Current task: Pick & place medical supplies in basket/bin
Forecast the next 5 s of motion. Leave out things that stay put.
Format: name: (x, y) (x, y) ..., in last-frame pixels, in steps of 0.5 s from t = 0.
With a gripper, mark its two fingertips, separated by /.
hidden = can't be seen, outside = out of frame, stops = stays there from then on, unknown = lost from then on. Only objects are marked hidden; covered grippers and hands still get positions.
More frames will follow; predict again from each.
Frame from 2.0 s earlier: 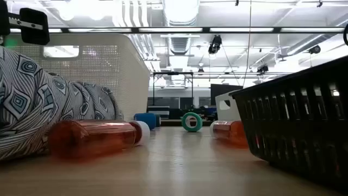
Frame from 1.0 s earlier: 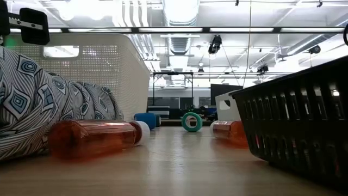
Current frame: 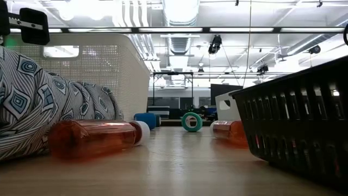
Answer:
robot's right gripper: outside outside outside outside outside outside outside (205, 6)/(197, 5) (202, 70)/(192, 57) (210, 78)/(196, 66) (212, 79)/(191, 70)

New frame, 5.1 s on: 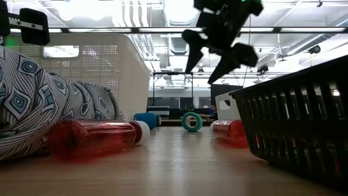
green bandage roll: (192, 122) (192, 122) (192, 122) (190, 122) (188, 122) (185, 122) (185, 122) (185, 122) (184, 122) (182, 122) (180, 121)
robot's right gripper: (207, 84)/(186, 74) (199, 103)/(179, 95) (200, 120)/(178, 112) (202, 123)/(180, 116) (197, 114)/(177, 106) (195, 112)/(173, 104) (194, 121)/(174, 113) (191, 111)/(171, 103) (191, 112)/(168, 103) (188, 116)/(167, 107) (185, 114)/(165, 104)

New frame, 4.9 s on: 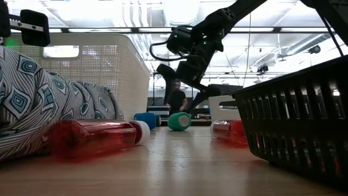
green bandage roll: (179, 121) (181, 122) (182, 122) (183, 122) (183, 122) (184, 121) (184, 121) (187, 110) (203, 64) (246, 69) (261, 94)
robot's right gripper: (184, 114)/(165, 104) (180, 100)/(168, 92) (169, 90)/(181, 92) (172, 111)/(188, 112) (173, 119)/(190, 119) (175, 123)/(191, 122) (177, 122)/(186, 122) (176, 111)/(184, 111) (199, 64)/(205, 65) (241, 71)/(246, 72) (254, 95)/(258, 95)

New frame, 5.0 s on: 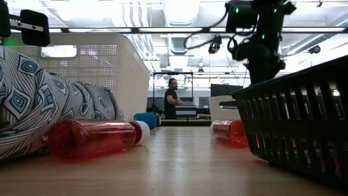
robot's right gripper: (254, 95)/(258, 95) (255, 112)/(259, 112) (255, 116)/(259, 116) (254, 116)/(260, 116) (254, 116)/(260, 116) (250, 111)/(258, 113) (222, 67)/(223, 72) (185, 61)/(183, 65) (156, 88)/(156, 91) (141, 103)/(142, 105) (143, 110)/(144, 111)

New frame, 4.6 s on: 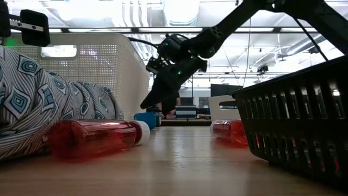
blue bandage roll: (145, 121) (144, 121) (143, 121) (143, 121) (144, 119) (149, 98) (156, 66) (190, 72) (223, 81) (243, 105) (244, 111)
robot's right gripper: (140, 106)/(141, 107) (144, 112)/(144, 112) (143, 119)/(144, 118) (144, 120)/(144, 119) (143, 120)/(144, 119) (146, 96)/(149, 99) (156, 62)/(160, 66) (186, 62)/(192, 66) (224, 79)/(233, 82) (247, 105)/(255, 106) (248, 110)/(257, 110)

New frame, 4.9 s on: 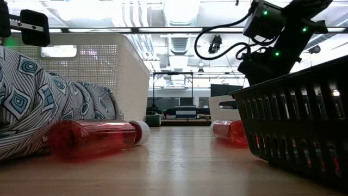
robot's left gripper: outside outside outside outside outside outside outside outside outside (36, 14)/(36, 14) outside
robot's right gripper: (248, 109)/(256, 110) (249, 111)/(258, 111) (246, 110)/(258, 111) (233, 94)/(242, 96) (219, 73)/(226, 77) (229, 44)/(228, 54) (232, 47)/(231, 56) stops

